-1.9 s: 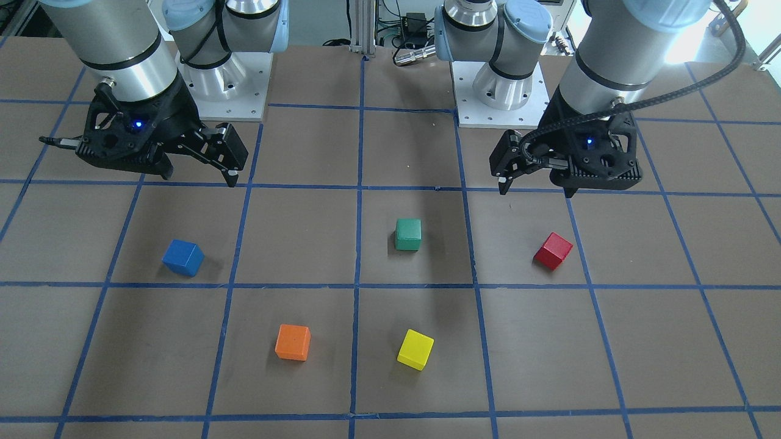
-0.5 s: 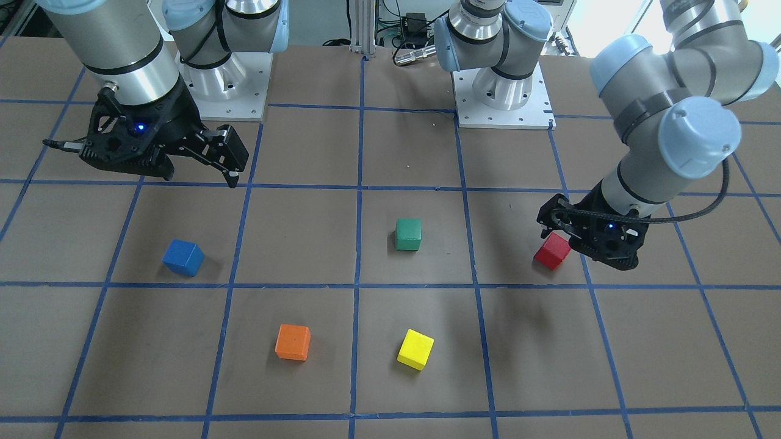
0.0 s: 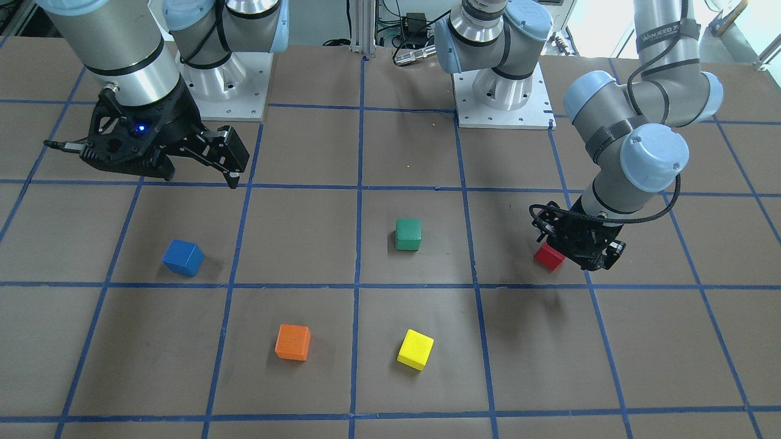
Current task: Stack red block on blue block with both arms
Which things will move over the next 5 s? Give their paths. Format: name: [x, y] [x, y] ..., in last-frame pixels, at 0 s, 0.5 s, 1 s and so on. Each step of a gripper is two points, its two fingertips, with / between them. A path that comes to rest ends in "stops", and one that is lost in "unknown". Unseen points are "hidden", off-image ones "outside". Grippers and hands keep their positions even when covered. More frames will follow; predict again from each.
red block: [553, 251] [553, 251] [553, 251] [528, 258] [499, 267] [419, 261] [333, 254] [330, 256] stops
robot's left gripper: [583, 264]/[544, 239] [576, 260]/[539, 234] [571, 258]/[540, 237] [569, 262]/[545, 252] [511, 263]/[482, 256] [399, 247]/[371, 243] [355, 254]/[329, 250] [345, 258]/[319, 255] [347, 259]/[312, 254] [381, 259]/[334, 254] [492, 243]/[439, 238]
robot's right gripper: [234, 184]/[175, 177] [233, 185]/[174, 178] [234, 185]/[175, 178] [234, 184]/[175, 177] [234, 184]/[175, 177] [233, 183]/[174, 177] [232, 183]/[173, 177] [232, 183]/[173, 177] [232, 184]/[173, 177] [235, 183]/[176, 176] [258, 188]/[203, 180]

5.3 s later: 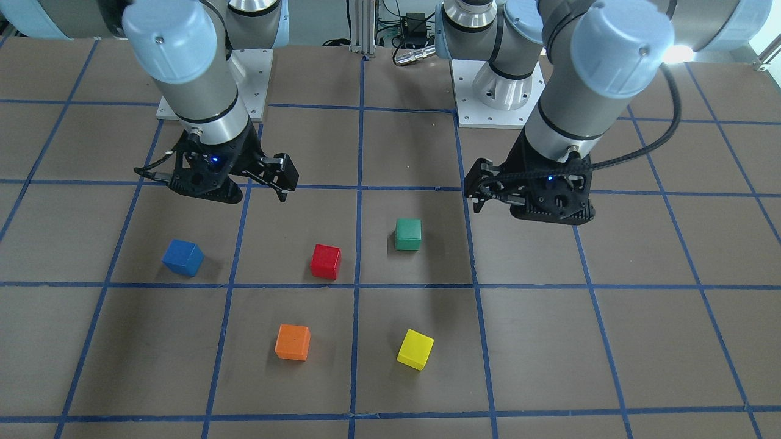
red block: [326, 261] [326, 261] [326, 261] [326, 261] [326, 261] [295, 258] [245, 252] [196, 247] [173, 245] [168, 245] [162, 245]
robot's left gripper: [535, 214]/[479, 209] [547, 193]/[490, 185] [547, 194]/[490, 186] [547, 193]/[489, 186] [546, 193]/[489, 186] [546, 193]/[489, 185] [546, 193]/[489, 186] [544, 197]/[488, 190] stops
robot's right gripper: [282, 196]/[231, 187] [313, 222]/[269, 212] [334, 244]/[292, 235] [349, 258]/[308, 249] [349, 267]/[310, 257] [336, 270]/[312, 264] [298, 256]/[271, 252] [216, 247]/[186, 243] [180, 250]/[152, 243] stops

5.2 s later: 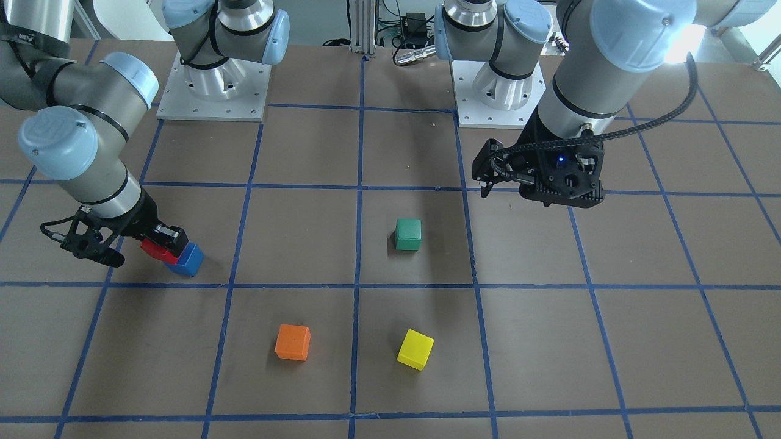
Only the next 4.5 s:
robot's right gripper: [179, 253]/[154, 244] [183, 254]/[159, 245] [186, 252]/[162, 244] [186, 254]/[162, 246] [187, 254]/[163, 246] [189, 256]/[151, 243] [174, 235]/[125, 222] [219, 184]/[158, 179] [234, 177]/[173, 174] [235, 177]/[174, 173]

